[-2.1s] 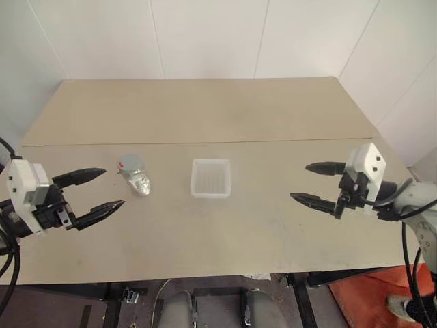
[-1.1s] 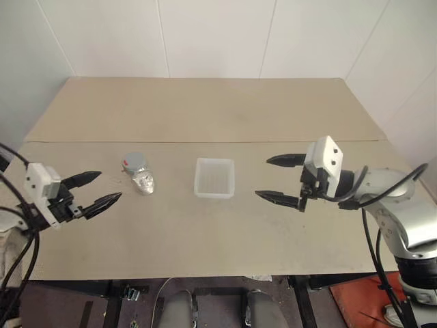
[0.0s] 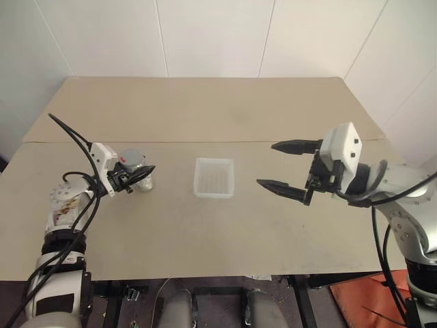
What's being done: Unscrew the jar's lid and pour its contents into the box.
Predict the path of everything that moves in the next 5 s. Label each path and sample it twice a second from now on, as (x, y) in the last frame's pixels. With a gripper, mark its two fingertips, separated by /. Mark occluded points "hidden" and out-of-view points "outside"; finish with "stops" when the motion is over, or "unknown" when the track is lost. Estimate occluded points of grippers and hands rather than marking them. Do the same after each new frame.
foil-wrapped jar: (139, 174) (174, 157) (194, 162) (191, 163) (186, 169) (175, 159) (171, 159) (163, 161) (172, 161) (177, 159) (167, 158)
gray lid with red mark: (132, 159) (168, 137) (190, 139) (186, 140) (181, 143) (171, 137) (166, 136) (158, 138) (166, 138) (171, 136) (162, 135)
left gripper: (141, 157)/(155, 166) (186, 138)/(192, 154) (212, 144)/(212, 164) (209, 145)/(211, 167) (204, 150)/(206, 176) (196, 142)/(197, 161) (191, 142)/(193, 161) (185, 144)/(186, 163) (192, 144)/(193, 162) (196, 142)/(196, 161) (188, 141)/(189, 159)
right gripper: (271, 146)/(256, 180) (218, 130)/(203, 162) (184, 124)/(171, 150) (172, 128)/(167, 153) (158, 133)/(166, 165) (202, 113)/(193, 146) (206, 104)/(191, 133) (223, 97)/(204, 121) (192, 104)/(175, 134) (169, 112)/(154, 141) (199, 110)/(186, 137)

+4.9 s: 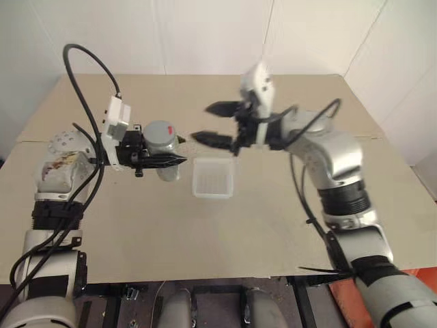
foil-wrapped jar: (165, 157) (176, 161) (178, 159) (167, 161) (178, 161) (178, 159) (171, 159) (171, 159) (171, 159) (173, 152) (174, 143)
gray lid with red mark: (160, 134) (172, 139) (174, 135) (163, 138) (174, 137) (173, 135) (167, 135) (167, 135) (167, 135) (201, 149) (243, 167)
left gripper: (186, 140)/(187, 159) (197, 143)/(199, 163) (199, 141)/(200, 161) (189, 145)/(190, 163) (199, 143)/(201, 162) (198, 142)/(199, 161) (193, 143)/(194, 161) (193, 143)/(194, 161) (193, 143)/(195, 161) (188, 138)/(194, 154) (181, 131)/(193, 145)
right gripper: (204, 109)/(190, 135) (180, 111)/(167, 145) (166, 113)/(152, 144) (209, 102)/(195, 132) (160, 108)/(145, 144) (161, 107)/(146, 140) (193, 101)/(177, 131) (180, 108)/(165, 139) (167, 114)/(153, 147) (197, 125)/(182, 153) (238, 140)/(222, 161)

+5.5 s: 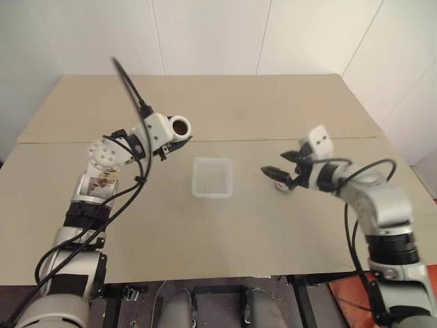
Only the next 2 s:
foil-wrapped jar: (175, 134) (202, 139) (207, 134) (187, 137) (165, 157)
left gripper: (173, 124)/(193, 136) (218, 142)/(216, 148) (228, 136)/(222, 144) (198, 131)/(204, 144) (163, 152)/(183, 161)
right gripper: (280, 155)/(261, 169) (256, 153)/(243, 174) (250, 149)/(239, 171) stops

